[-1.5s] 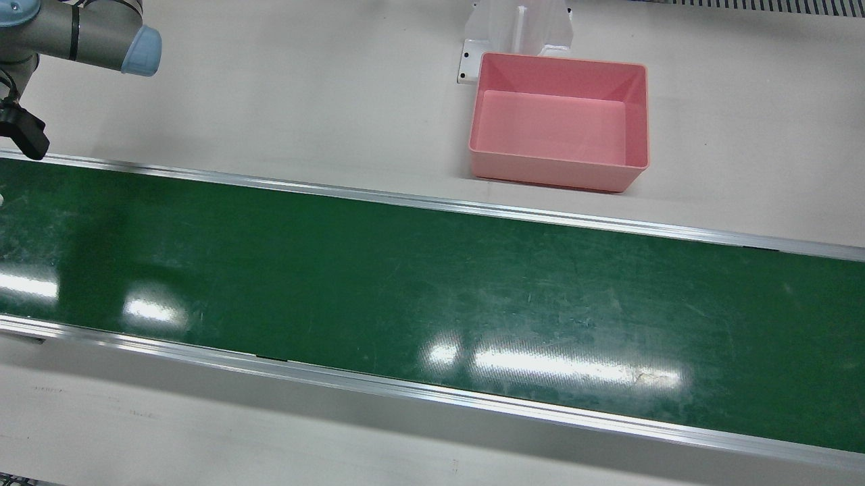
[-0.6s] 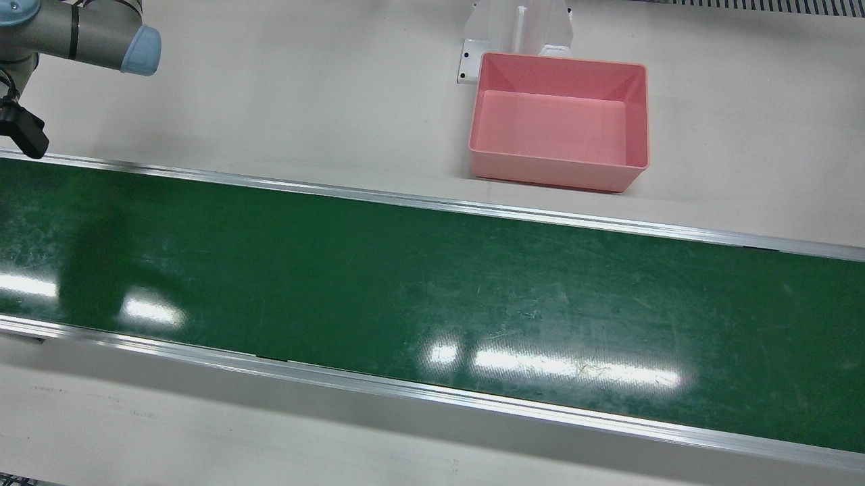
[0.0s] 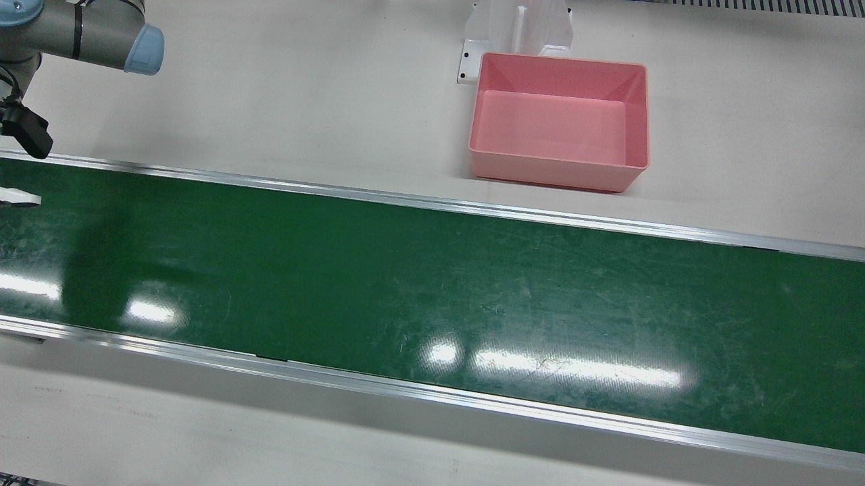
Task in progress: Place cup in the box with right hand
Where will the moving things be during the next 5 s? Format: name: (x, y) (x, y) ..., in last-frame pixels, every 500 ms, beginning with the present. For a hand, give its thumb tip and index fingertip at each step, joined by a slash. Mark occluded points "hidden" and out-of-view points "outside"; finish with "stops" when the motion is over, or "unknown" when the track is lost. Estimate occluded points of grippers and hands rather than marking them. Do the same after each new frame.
light blue plastic cup: hidden hidden hidden hidden hidden (860, 333) (847, 325) (828, 317) (808, 310) (782, 304) (747, 300)
white five-fingered robot hand: (41, 201)/(0, 311) outside outside outside outside outside outside outside (74, 205)/(0, 319) stops

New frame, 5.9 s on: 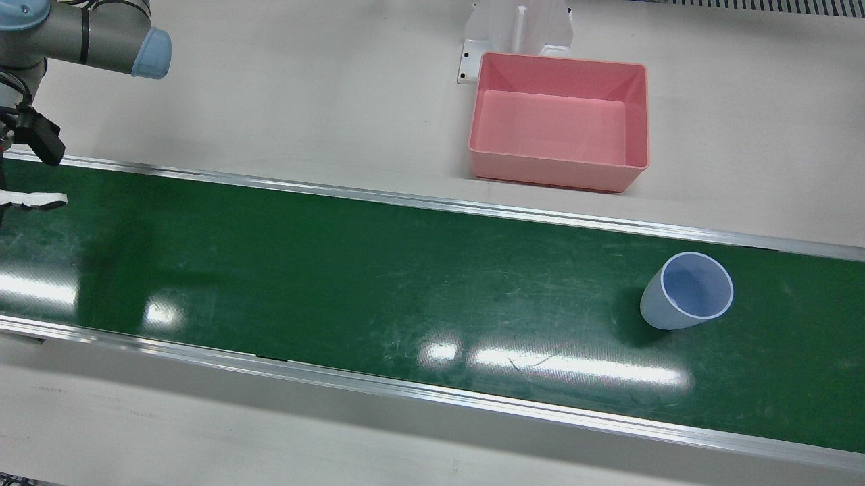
light blue plastic cup: (687, 290) (652, 286) (618, 282) (584, 277) (551, 272) (517, 268) (484, 263) (451, 259) (419, 255) (387, 250) (357, 247)
white five-fingered robot hand: (66, 200)/(0, 317) (56, 190)/(0, 317) (46, 181)/(0, 317) (57, 185)/(0, 319) (75, 193)/(1, 320) (115, 188)/(41, 320) (178, 170)/(122, 319) (206, 173)/(145, 312) (234, 176)/(168, 305) (249, 180)/(180, 301) (254, 183)/(186, 301)

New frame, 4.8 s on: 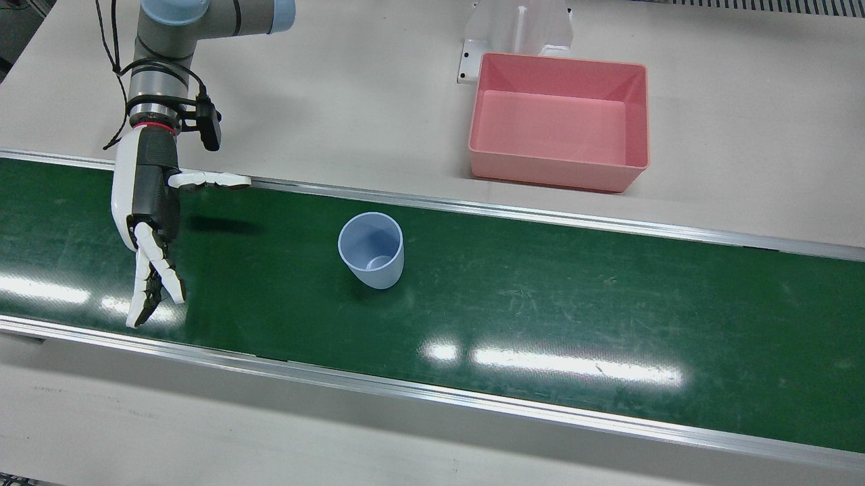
light blue plastic cup: (372, 248) (342, 245) (314, 242) (287, 238) (259, 235) (235, 233) (224, 222) (226, 201) (313, 133) (414, 78) (469, 52)
white five-fingered robot hand: (250, 182)/(181, 301) (257, 183)/(191, 301) (264, 184)/(200, 301) (269, 184)/(206, 301) (274, 185)/(212, 301) (267, 208)/(217, 299) (266, 211)/(230, 282) (272, 192)/(253, 250) (355, 120)/(345, 188) (435, 53)/(456, 130) (470, 20)/(520, 93)

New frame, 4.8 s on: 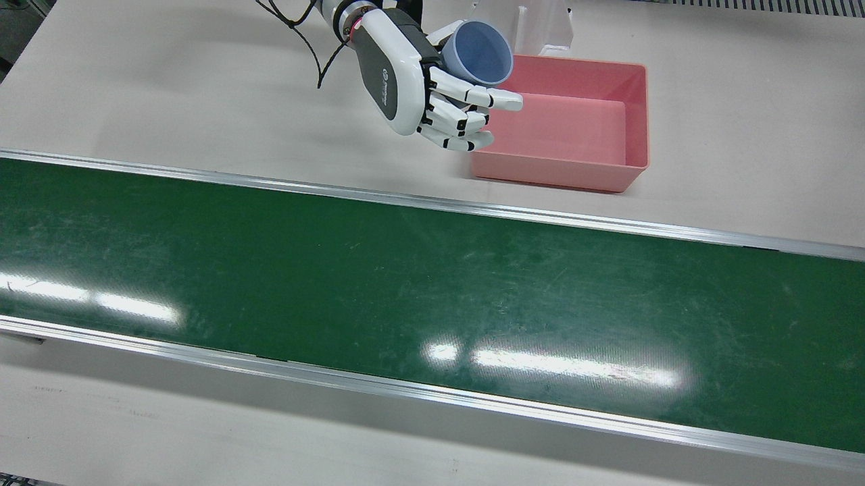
light blue plastic cup: (472, 58) (466, 46) (462, 38) (465, 44) (469, 50) (494, 41) (526, 61) (556, 99) stops
white five-fingered robot hand: (472, 23)/(520, 103) (469, 17)/(520, 83) (467, 14)/(520, 70) (472, 23)/(526, 76) (476, 32)/(532, 81) (505, 23)/(567, 68) (523, 19)/(590, 54) (500, 30)/(557, 67) (382, 67)/(392, 160) (323, 85)/(309, 207) outside

